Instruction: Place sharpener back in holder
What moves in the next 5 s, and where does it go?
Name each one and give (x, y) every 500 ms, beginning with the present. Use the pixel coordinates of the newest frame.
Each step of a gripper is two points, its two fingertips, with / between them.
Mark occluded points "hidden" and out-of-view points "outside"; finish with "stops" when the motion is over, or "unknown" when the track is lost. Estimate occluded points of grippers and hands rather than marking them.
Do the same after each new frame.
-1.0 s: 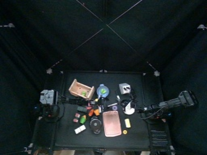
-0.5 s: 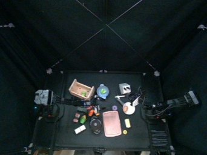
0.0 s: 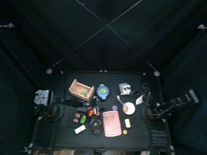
white sharpener with black handle: (129, 93) (135, 93) (135, 91) (135, 90) (135, 88) (134, 88) (134, 88) (133, 88) (132, 88) (130, 88) (129, 88)
robot's right gripper: (132, 94)/(134, 92) (137, 93)/(140, 92) (138, 91)/(141, 90) (137, 90)/(141, 89) (136, 89)/(140, 88) (136, 89)/(139, 88) (136, 89)/(139, 88) (136, 89)/(139, 88) (135, 89)/(138, 88) (134, 89)/(137, 88) (133, 89)/(136, 88)

